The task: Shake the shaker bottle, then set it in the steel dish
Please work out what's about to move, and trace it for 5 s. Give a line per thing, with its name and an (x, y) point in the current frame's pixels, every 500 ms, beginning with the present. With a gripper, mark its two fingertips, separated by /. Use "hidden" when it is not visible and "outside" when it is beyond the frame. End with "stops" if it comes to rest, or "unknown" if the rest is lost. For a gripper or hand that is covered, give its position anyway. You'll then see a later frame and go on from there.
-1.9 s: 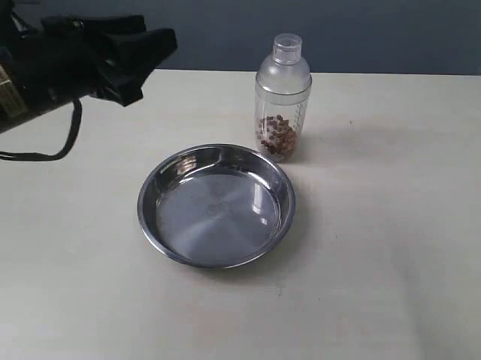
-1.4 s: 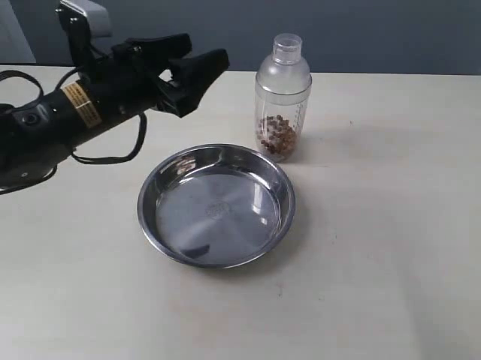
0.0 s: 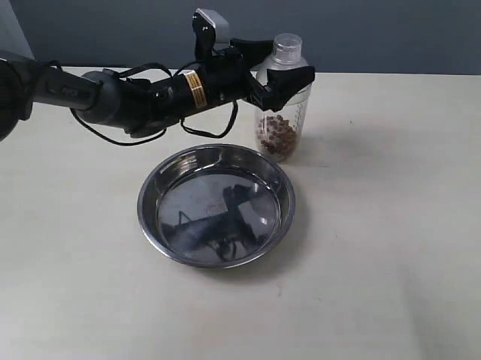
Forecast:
clear plastic shaker bottle: (283, 99) (284, 99) (284, 99) (278, 90) (263, 67) (248, 45) (226, 45) (192, 80) (172, 120) (179, 43) (183, 31)
robot's left gripper: (273, 40)/(306, 62) (274, 82)/(304, 102) (271, 92)/(301, 111) (274, 94)/(302, 111) (270, 86)/(298, 96) outside/(294, 17) (207, 67)/(248, 79) (172, 85)/(226, 91) (152, 123)/(206, 126) (153, 21)/(216, 26) (154, 18)/(217, 23)

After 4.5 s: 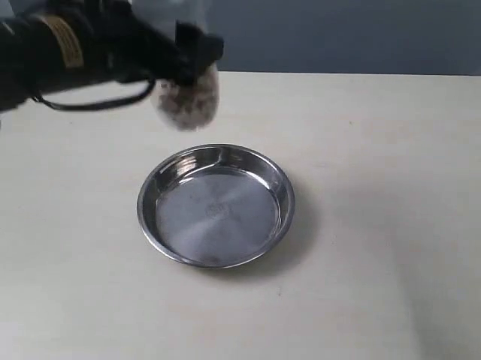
clear plastic shaker bottle: (179, 43) (183, 31) (193, 130) (211, 68) (215, 91) (223, 116) (230, 98) (233, 89) (234, 98) (239, 113) (244, 128)
robot's left gripper: (153, 21)/(216, 26) (154, 18)/(217, 23) (181, 125)/(234, 137) (188, 109)/(242, 122) (201, 92)/(257, 107) (219, 74)/(276, 87) (218, 125)/(272, 143) (222, 63)/(282, 80) (226, 29)/(292, 46) (221, 82)/(278, 101) (214, 119)/(268, 148)

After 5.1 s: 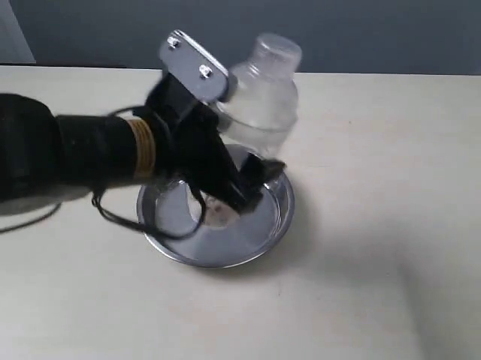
clear plastic shaker bottle: (245, 131) (218, 49) (250, 17) (248, 69) (238, 45) (217, 69) (209, 81) (217, 74) (228, 55) (215, 108) (231, 27)
robot's left gripper: (229, 121)/(281, 161) (179, 122)/(233, 136) (222, 59)/(283, 84) (253, 0)/(320, 17) (226, 91)/(279, 114) outside outside/(265, 11) (210, 57)/(267, 77) (209, 121)/(261, 146) (201, 114)/(255, 138) (224, 1)/(289, 20)

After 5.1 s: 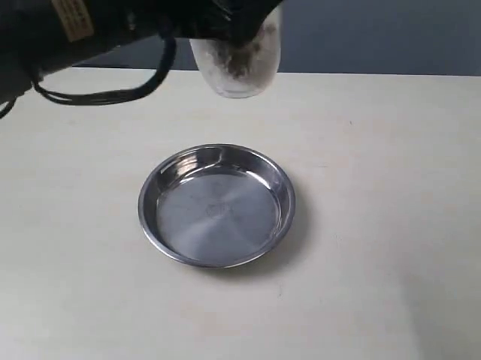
clear plastic shaker bottle: (234, 11) (216, 119) (220, 77) (220, 40) (220, 30) (218, 114) (187, 108) (173, 64) (200, 65) (219, 50) (226, 18)
robot's left gripper: outside (215, 18)/(280, 38) (212, 98)/(266, 117) (202, 79)/(257, 98) (211, 59)/(268, 78) (203, 134)/(252, 152) (141, 64)/(197, 65) (226, 116)/(280, 148) (195, 37)/(255, 51) (219, 33)/(278, 47) (215, 54)/(271, 77)

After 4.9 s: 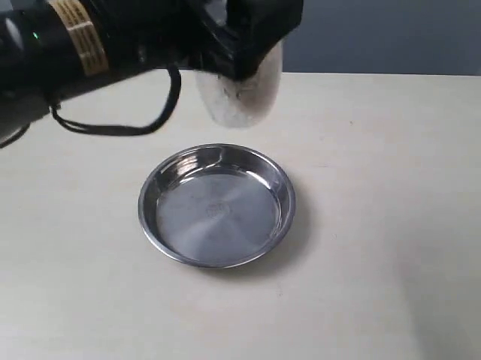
clear plastic shaker bottle: (236, 19) (210, 36) (219, 88) (231, 130) (232, 129) (231, 134) (228, 148) (232, 154) (233, 157) stops
robot's left gripper: outside/(293, 5) outside/(257, 9) (209, 51)/(264, 81) (217, 111)/(263, 132) (199, 119)/(248, 134) (213, 114)/(259, 134) (210, 132)/(254, 150) (209, 132)/(253, 149) (211, 125)/(260, 149) (208, 95)/(259, 122) (186, 42)/(247, 71)

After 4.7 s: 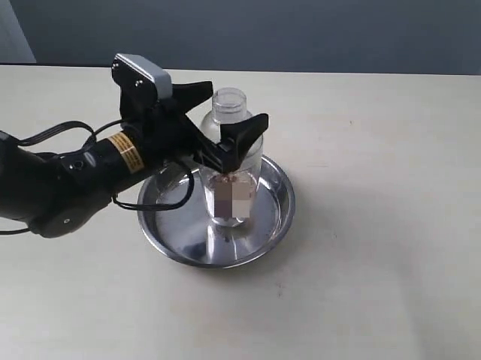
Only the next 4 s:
robot's left gripper: (202, 79)/(255, 105) (156, 1)/(222, 33) (29, 5)/(29, 6) outside outside outside outside stops

